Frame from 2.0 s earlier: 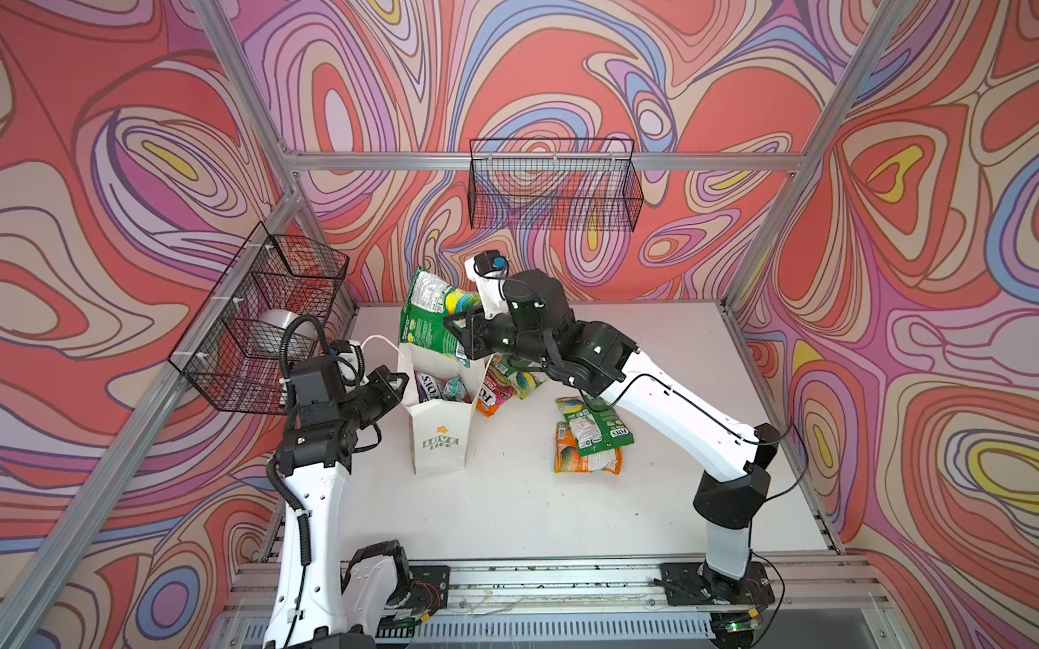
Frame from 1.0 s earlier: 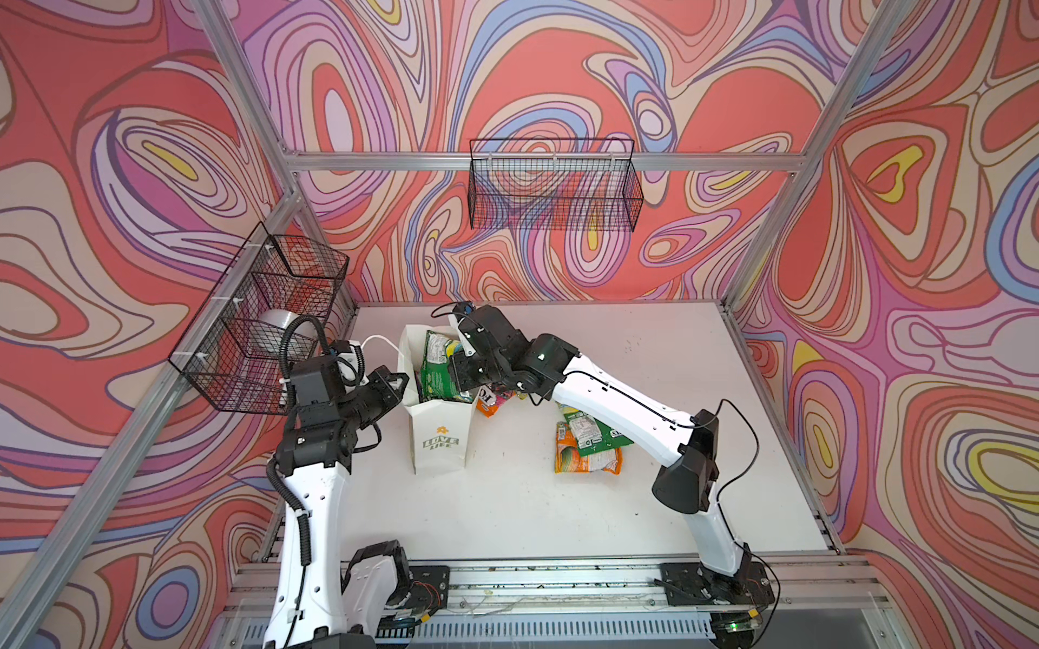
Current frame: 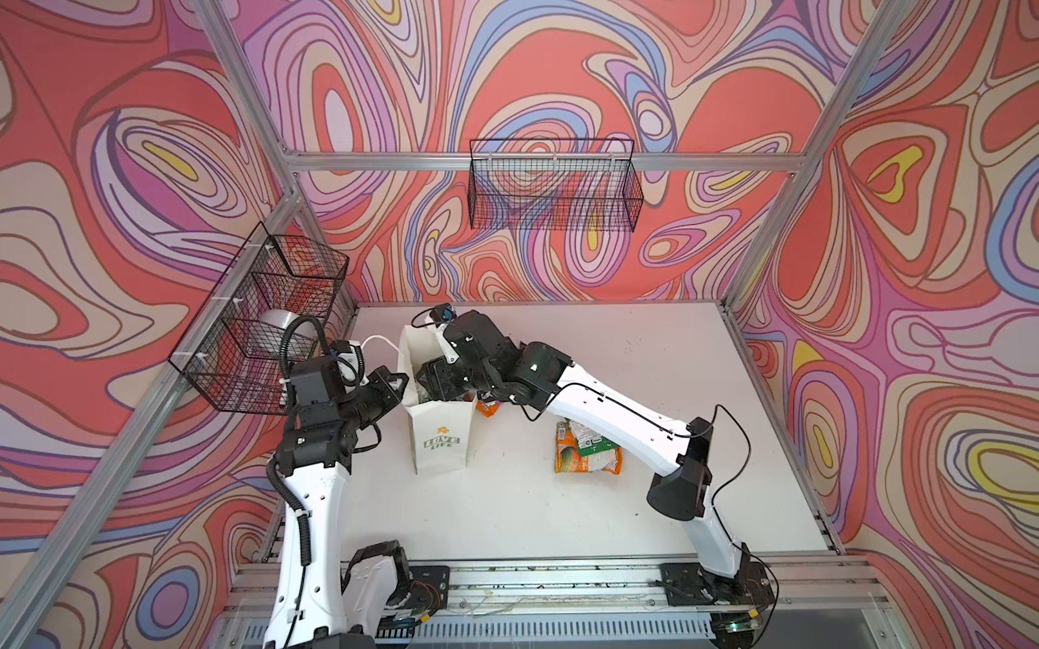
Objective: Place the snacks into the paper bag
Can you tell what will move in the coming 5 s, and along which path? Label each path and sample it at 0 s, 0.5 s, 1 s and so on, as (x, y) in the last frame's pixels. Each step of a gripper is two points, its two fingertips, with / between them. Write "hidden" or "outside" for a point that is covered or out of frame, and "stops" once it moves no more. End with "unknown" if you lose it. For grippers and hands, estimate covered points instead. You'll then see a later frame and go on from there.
white paper bag: (440, 399) (440, 399) (440, 399) (442, 400) (449, 392) (528, 373) (625, 383) (652, 392) stops
green and yellow snack pouch: hidden (442, 401) (442, 401) (444, 402) (451, 393) (528, 371) (625, 378) (654, 386) (649, 390) hidden hidden
robot's left gripper: (405, 378)/(406, 378) (405, 378)/(406, 378) (406, 378)/(406, 378) (406, 378)/(406, 378) (412, 367)/(412, 366) (516, 345)/(516, 345) (646, 346)/(646, 346) (635, 370)/(635, 370) (618, 368)/(618, 368) (640, 368)/(640, 368) (631, 367)/(674, 371)
robot's right gripper: (419, 375)/(445, 364) (454, 325)/(501, 308) (471, 343)/(509, 333) (474, 346)/(474, 346) (474, 325)/(474, 325) (568, 281)/(568, 281) (690, 277)/(690, 277) (682, 309)/(682, 309) (660, 312)/(661, 313) (719, 289)/(758, 315) (710, 350)/(753, 377)

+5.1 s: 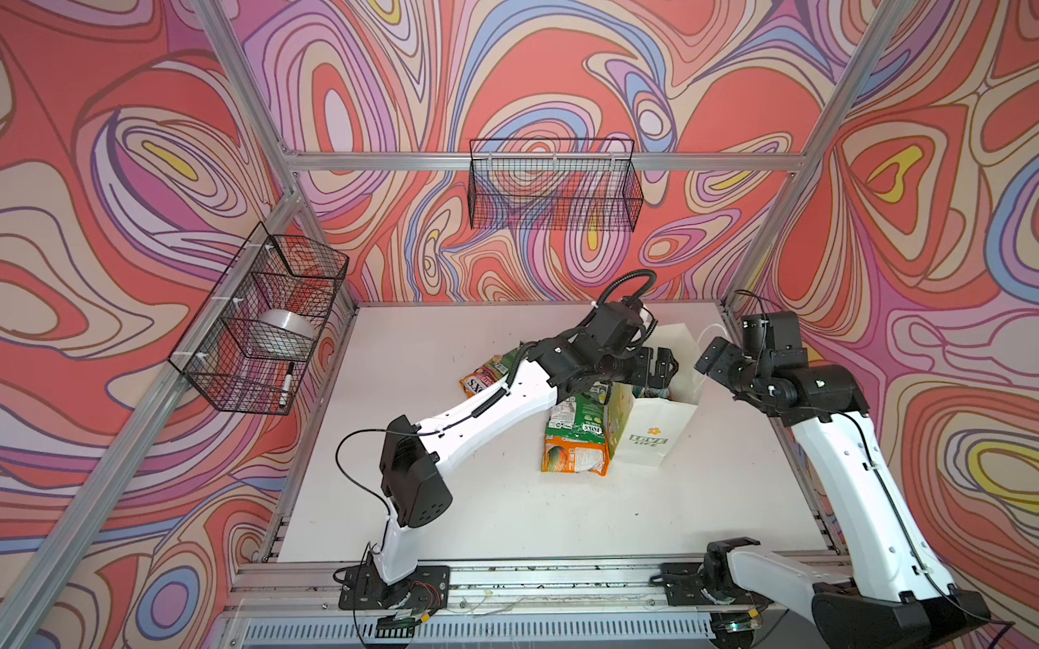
orange snack packet: (576, 449) (576, 449) (576, 449) (576, 449) (576, 449) (576, 449) (575, 448) (546, 444) (520, 440) stops
robot's left gripper: (632, 361)/(677, 367) (579, 340)/(625, 357) (510, 395)/(552, 407) (514, 448)/(551, 457) (539, 451)/(573, 454) (545, 454)/(574, 457) (553, 453)/(567, 454) (529, 444)/(534, 443) (502, 420)/(506, 420) (477, 431)/(517, 431) (476, 440)/(515, 442)
robot's right gripper: (706, 357)/(748, 383) (698, 366)/(718, 378) (701, 371)/(701, 371) (692, 368)/(692, 368) (685, 368)/(685, 368) stops

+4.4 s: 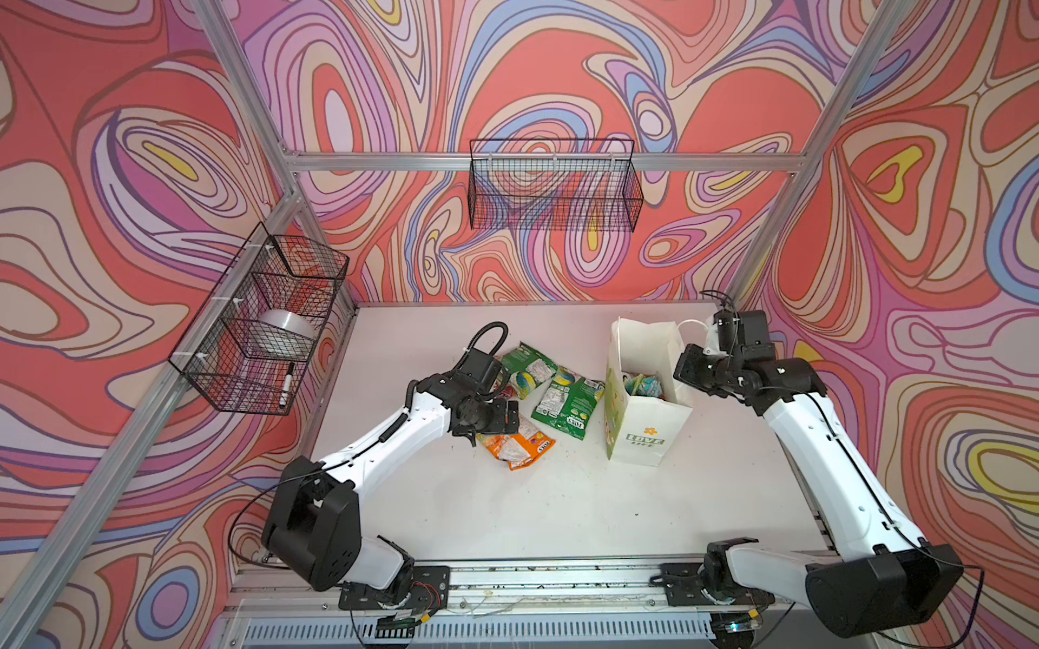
orange snack packet: (518, 441) (521, 437) (524, 433) (520, 427) (515, 421) (507, 418) (508, 382) (576, 347) (640, 343) (667, 347) (657, 345)
robot's left gripper: (478, 426)/(517, 424) (474, 442)/(513, 444) (488, 437)/(517, 438) (507, 432)/(515, 431) (498, 425)/(504, 424) (488, 423)/(494, 422) (480, 382)/(487, 381) (540, 350)/(547, 351) (644, 339)/(652, 342) (633, 345)/(641, 348) (623, 336)/(630, 339)

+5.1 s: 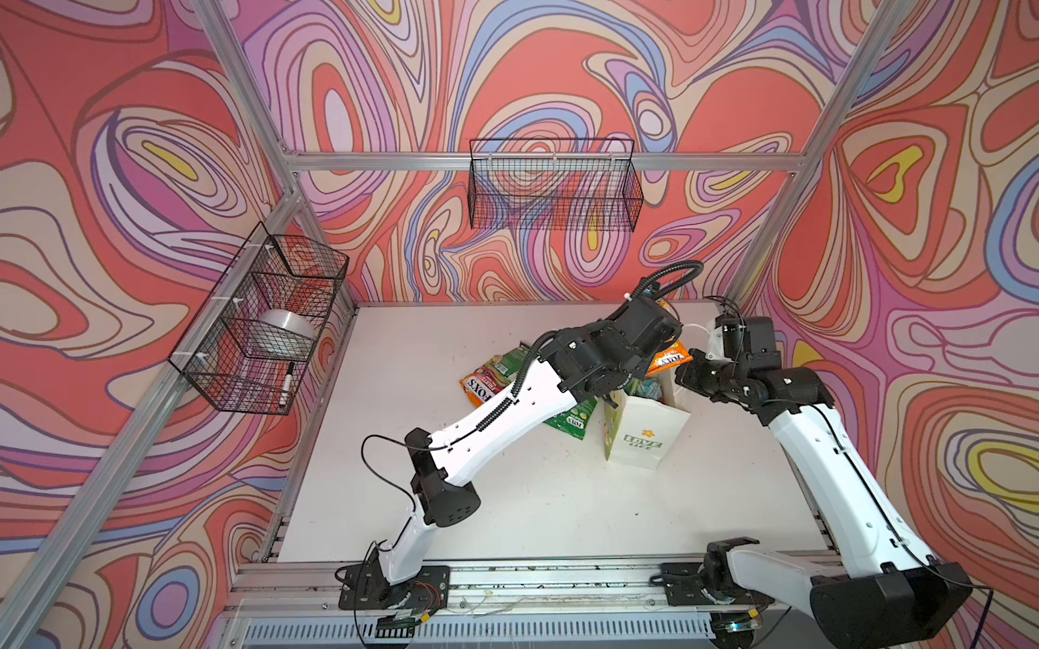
orange snack packet: (656, 344) (649, 355) (653, 376) stops
robot's left gripper: (624, 334)/(631, 337) (622, 334)/(628, 338) (637, 346)/(644, 350) (640, 357)/(656, 366) (651, 339)/(691, 360) (593, 339)/(642, 368) (514, 389)/(557, 404) (535, 416)/(572, 429) (556, 391)/(590, 407) (550, 392)/(583, 406) (551, 396)/(579, 406)

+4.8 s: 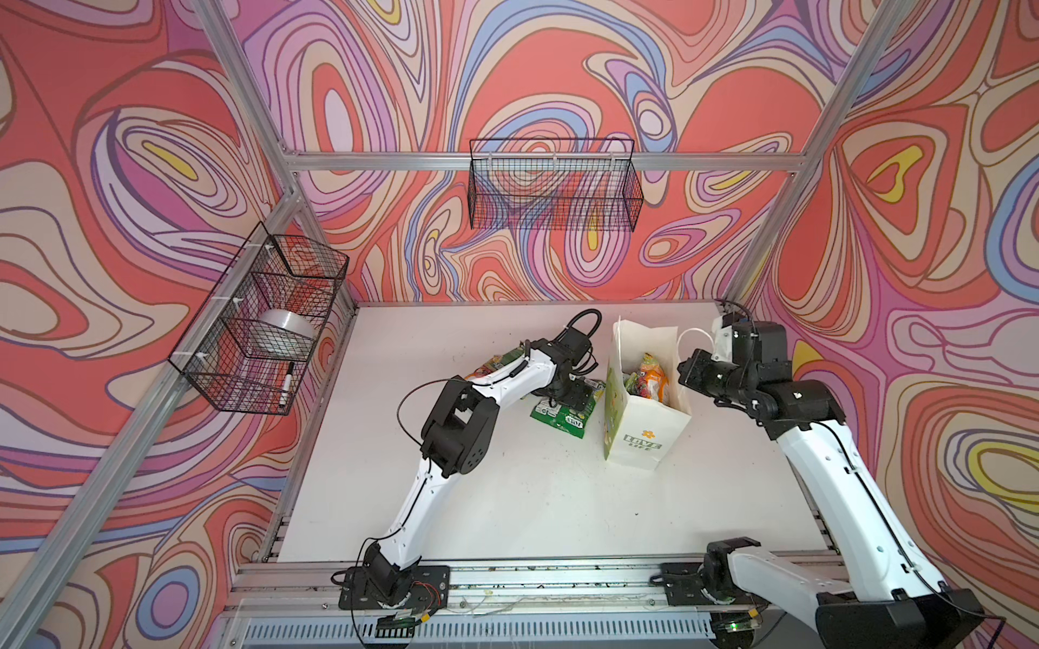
green snack packet: (568, 404) (568, 401) (569, 397) (563, 393) (550, 380) (550, 354) (620, 339) (674, 339) (678, 342) (665, 342) (662, 352)
robot's left gripper: (550, 396)/(582, 408) (555, 400)/(569, 404) (563, 402)/(565, 402) (560, 387)/(561, 387) (535, 384)/(537, 384) (531, 361)/(533, 361) (585, 327)/(586, 327) (661, 344)/(663, 345) (667, 345)/(669, 346) (639, 354)/(641, 353) (645, 356)/(648, 357)

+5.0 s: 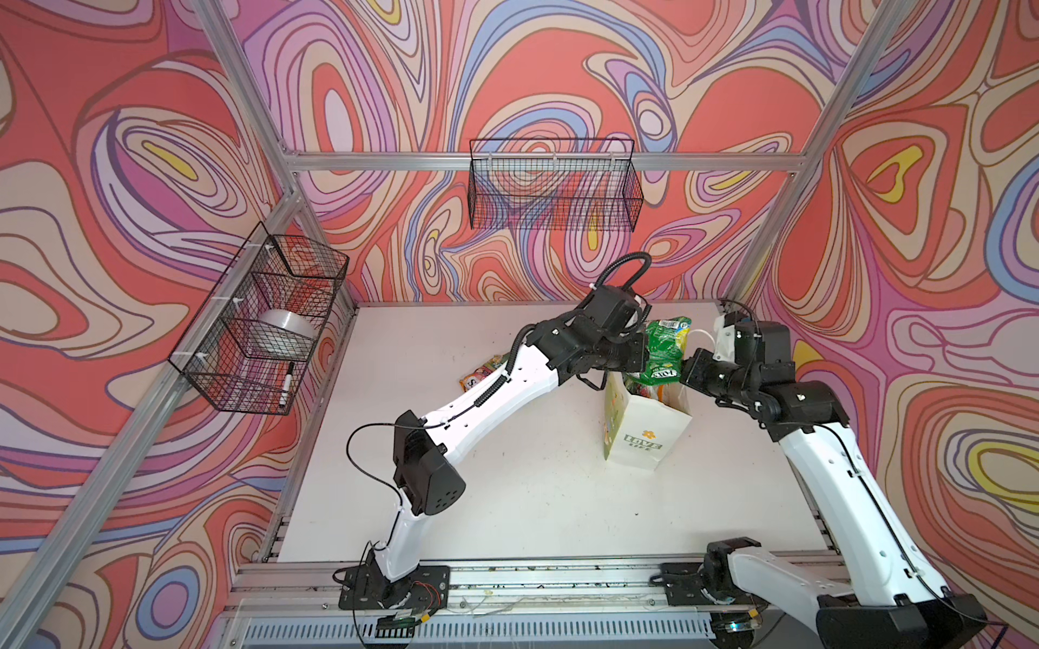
white paper bag: (644, 396) (644, 397) (644, 398) (644, 398) (635, 398) (610, 399) (600, 395) stops
orange snack packet: (649, 389) hidden hidden (639, 380) (636, 379) (618, 380) (600, 381) stops
green snack packet: (662, 352) (653, 369) (650, 381) (653, 384) (651, 386) (635, 389) (620, 386) stops
robot's left gripper: (645, 356)/(648, 357) (634, 353)/(658, 357) (642, 340)/(678, 350) (583, 330)/(630, 346) (617, 350)/(618, 350) (602, 339)/(603, 339) (578, 338)/(578, 339) (581, 351)/(583, 352) (553, 344)/(600, 358) (505, 346)/(553, 361) (465, 390)/(504, 380)
robot's right gripper: (680, 365)/(680, 365) (680, 365)/(680, 365) (678, 363)/(678, 363) (673, 361)/(673, 361) (673, 360)/(673, 360) (664, 340)/(664, 340) (650, 324)/(650, 324) (655, 315)/(680, 331) (655, 346)/(686, 356) (645, 364)/(659, 369) (645, 365)/(645, 365)

